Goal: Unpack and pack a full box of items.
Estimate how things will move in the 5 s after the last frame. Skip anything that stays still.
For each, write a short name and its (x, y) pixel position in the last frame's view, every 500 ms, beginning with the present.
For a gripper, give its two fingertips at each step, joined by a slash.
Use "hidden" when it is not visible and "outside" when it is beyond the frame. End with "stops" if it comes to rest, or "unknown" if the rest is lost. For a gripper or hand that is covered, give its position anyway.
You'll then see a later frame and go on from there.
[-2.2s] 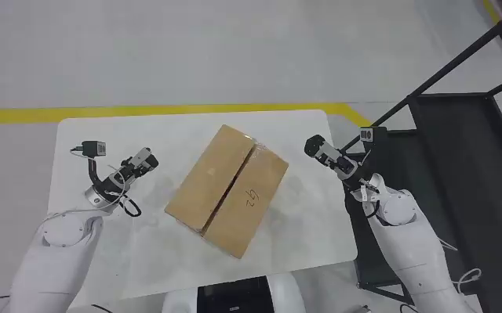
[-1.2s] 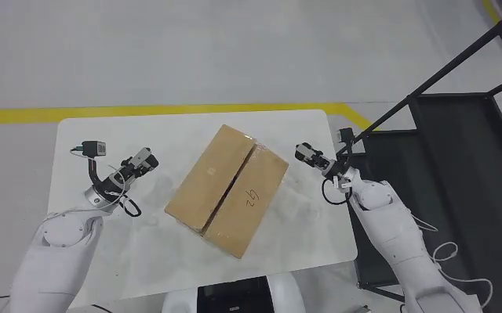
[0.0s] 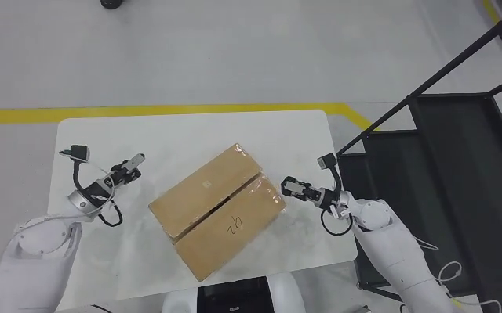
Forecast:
brown cardboard box: (217, 212) (220, 212) (224, 212) (227, 210) (231, 205) (231, 199) (221, 199) (211, 200) (218, 200) (217, 200) (210, 197)
robot's left gripper: (139, 164)/(142, 156) (160, 197)/(160, 185) (161, 195)/(165, 181) (163, 216)/(159, 201) (173, 187)/(161, 172) (166, 166)/(157, 154) (156, 171)/(149, 160) (161, 173)/(154, 162) (162, 170)/(156, 160) (158, 169)/(155, 160) (152, 170)/(150, 160)
robot's right gripper: (286, 185)/(282, 184) (292, 184)/(290, 182) (296, 189)/(295, 187) (289, 192)/(290, 189) (291, 193)/(293, 191) (295, 202)/(298, 202) (272, 205)/(271, 206) (258, 191)/(260, 194) (283, 181)/(279, 182) (277, 199)/(278, 200) (253, 191)/(251, 194)

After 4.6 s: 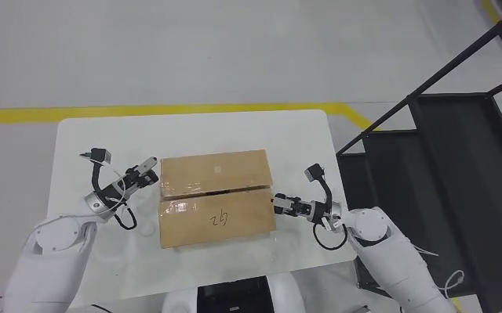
brown cardboard box: (217, 200) (208, 197) (201, 195) (201, 195) (200, 193) (199, 190) (198, 187) stops
robot's left gripper: (157, 169)/(154, 160) (150, 170)/(147, 160) (141, 165)/(140, 156) (132, 155)/(130, 149) (129, 149)/(125, 144) (133, 151)/(129, 146) (134, 152)/(129, 146) (141, 156)/(137, 148) (149, 160)/(145, 150) (147, 158)/(142, 149) (138, 156)/(131, 149)
robot's right gripper: (273, 201)/(272, 202) (250, 190)/(249, 193) (273, 185)/(275, 188) (274, 210)/(271, 193) (264, 180)/(265, 178) (255, 170)/(251, 173) (254, 130)/(240, 146) (234, 110)/(235, 123) (230, 116)/(238, 126) (259, 120)/(250, 124) (259, 171)/(254, 162)

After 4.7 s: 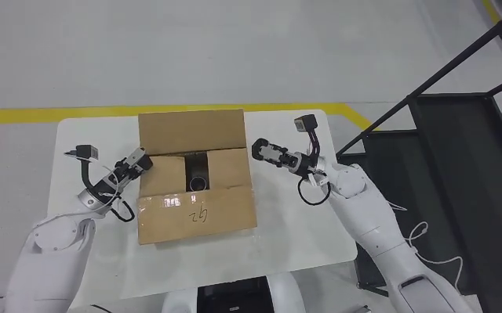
brown cardboard box: (197, 185) (196, 185) (196, 185) (196, 185) (196, 185) (196, 185) (196, 185) (196, 185) (196, 185) (195, 181) (184, 175)
robot's left gripper: (147, 159)/(142, 150) (129, 153)/(121, 147) (122, 151)/(114, 147) (119, 152)/(111, 148) (128, 153)/(120, 149) (128, 153)/(120, 149) (128, 154)/(120, 149) (128, 154)/(120, 149) (125, 154)/(117, 149) (119, 151)/(109, 148) (119, 151)/(110, 147)
robot's right gripper: (262, 151)/(253, 147) (262, 187)/(257, 180) (269, 232)/(272, 228) (258, 232)/(266, 228) (250, 244)/(261, 240) (238, 269)/(257, 265) (232, 267)/(252, 262) (250, 246)/(271, 243) (261, 226)/(277, 226) (236, 227)/(253, 226) (224, 241)/(241, 235)

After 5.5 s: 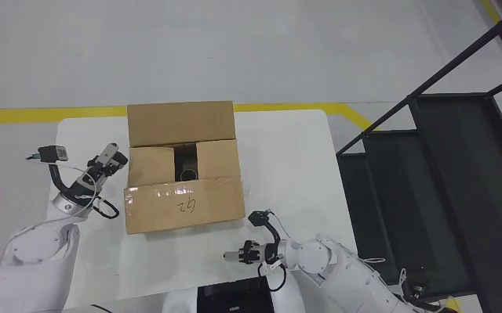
brown cardboard box: (184, 175) (184, 175) (184, 175) (184, 175) (184, 175) (184, 175) (184, 175) (184, 175) (184, 175) (184, 178) (185, 188)
robot's left gripper: (122, 150)/(114, 146) (121, 150)/(112, 147) (119, 152)/(110, 148) (119, 152)/(111, 149) (119, 153)/(110, 149) (119, 153)/(109, 150) (118, 153)/(109, 149) (117, 152)/(108, 149) (114, 152)/(105, 149) (107, 150)/(97, 148) (103, 150)/(92, 149)
robot's right gripper: (223, 256)/(245, 249) (230, 250)/(254, 244) (252, 228)/(277, 225) (237, 238)/(259, 233) (223, 251)/(247, 245) (252, 221)/(276, 222) (264, 205)/(283, 208) (248, 191)/(260, 189) (229, 183)/(237, 178) (234, 208)/(224, 199) (219, 266)/(220, 246)

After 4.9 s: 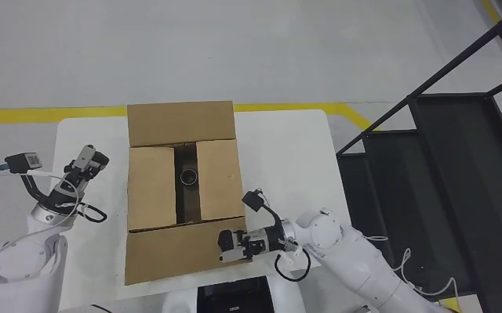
robot's left gripper: (101, 149)/(90, 149) (105, 150)/(94, 149) (110, 150)/(99, 149) (110, 151)/(100, 149) (113, 150)/(102, 148) (113, 150)/(103, 148) (114, 152)/(104, 149) (114, 154)/(104, 150) (116, 156)/(106, 151) stops
robot's right gripper: (224, 260)/(220, 242) (228, 249)/(228, 228) (268, 238)/(279, 216) (259, 230)/(278, 203) (259, 228)/(279, 202) (271, 215)/(272, 213) (294, 200)/(294, 200) (310, 188)/(313, 186) (312, 185)/(336, 176) (334, 190)/(362, 183) (342, 195)/(371, 189)

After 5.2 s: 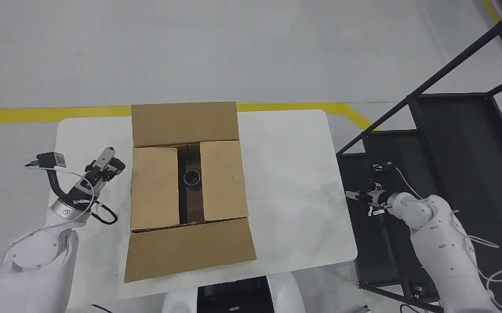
brown cardboard box: (188, 188) (188, 188) (188, 188) (188, 188) (188, 188) (188, 188) (188, 188) (184, 189) (179, 190) stops
robot's left gripper: (120, 156)/(110, 150) (118, 155)/(109, 149) (108, 155)/(97, 150) (105, 157)/(94, 152) (99, 158)/(87, 152) (100, 158)/(89, 152) (96, 156)/(95, 148) (92, 154)/(88, 147) (78, 143)/(62, 137) (81, 139)/(51, 136) (93, 165)/(90, 150)
robot's right gripper: (344, 194)/(373, 188) (326, 171)/(348, 163) (270, 174)/(284, 153) (210, 198)/(220, 174) (161, 208)/(183, 197) (161, 207)/(184, 197) (152, 205)/(182, 203) (136, 201)/(164, 204) (91, 223)/(117, 209) (59, 244)/(92, 229) (72, 210)/(101, 200)

